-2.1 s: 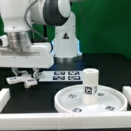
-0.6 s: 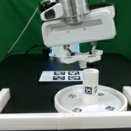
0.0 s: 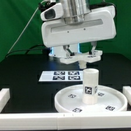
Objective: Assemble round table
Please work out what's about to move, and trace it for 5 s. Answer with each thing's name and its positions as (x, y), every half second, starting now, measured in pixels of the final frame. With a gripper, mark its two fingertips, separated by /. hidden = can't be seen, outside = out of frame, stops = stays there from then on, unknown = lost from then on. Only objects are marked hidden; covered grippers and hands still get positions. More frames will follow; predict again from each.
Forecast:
white cross-shaped table base: (82, 58) (94, 54) (92, 57) (91, 60) (91, 62) (92, 63) (92, 65) (91, 66) (90, 65) (93, 65) (94, 66)
white cylindrical table leg: (90, 87) (90, 87) (90, 87) (90, 87) (91, 87) (91, 86) (91, 86) (90, 86) (90, 86) (92, 87) (93, 87)
white round tabletop: (91, 102) (91, 102) (91, 102) (91, 102) (91, 101) (91, 101) (91, 101) (91, 101) (91, 102) (93, 102) (94, 102)
gripper: (74, 59)/(89, 57) (85, 54)/(102, 52) (83, 59)/(99, 56) (82, 62)/(98, 59) (83, 67)/(99, 64) (83, 67)/(99, 64) (83, 67)/(99, 64) (82, 67)/(99, 65) (83, 66)/(97, 67) (87, 66)/(97, 68) (92, 65)/(96, 68)

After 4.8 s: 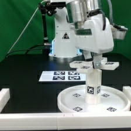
gripper: (91, 66)/(97, 68) (92, 65)/(96, 69) (93, 55)/(102, 58) (90, 56)/(107, 57) (87, 56)/(111, 55) (86, 57)/(111, 53) (85, 57)/(107, 53) (90, 59)/(103, 54) (92, 60)/(97, 55) (100, 62)/(94, 57) (99, 64)/(92, 59)

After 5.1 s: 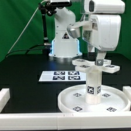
gripper: (99, 65)/(92, 59) (98, 68)/(92, 62) (96, 69)/(92, 64) (95, 69)/(92, 65) (91, 69)/(95, 65) (86, 68)/(98, 65) (85, 68)/(100, 66) (85, 67)/(101, 67) (87, 67)/(102, 68) (89, 67)/(99, 69) (93, 66)/(94, 69)

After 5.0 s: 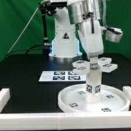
gripper: (93, 66)/(94, 69) (95, 66)/(91, 70) (97, 60)/(92, 65) (96, 60)/(96, 64) (95, 58)/(107, 60) (89, 60)/(110, 59) (88, 60)/(113, 58) (86, 61)/(109, 57) (87, 62)/(103, 56) (90, 64)/(98, 58) (89, 67)/(97, 60)

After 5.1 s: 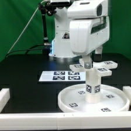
gripper: (90, 68)/(97, 61) (90, 70)/(97, 63) (90, 70)/(96, 64) (89, 69)/(97, 65) (85, 69)/(98, 65) (84, 68)/(101, 66) (85, 67)/(101, 67) (88, 67)/(99, 68) (90, 66)/(96, 69) (95, 66)/(94, 69) (97, 65)/(93, 69)

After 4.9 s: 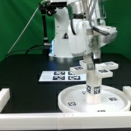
gripper: (97, 66)/(92, 69) (98, 57)/(94, 60) (95, 57)/(104, 58) (94, 58)/(113, 58) (91, 59)/(115, 57) (91, 59)/(116, 56) (91, 61)/(111, 56) (95, 66)/(105, 59) (96, 67)/(97, 61) (91, 69)/(96, 62) (90, 71)/(96, 64)

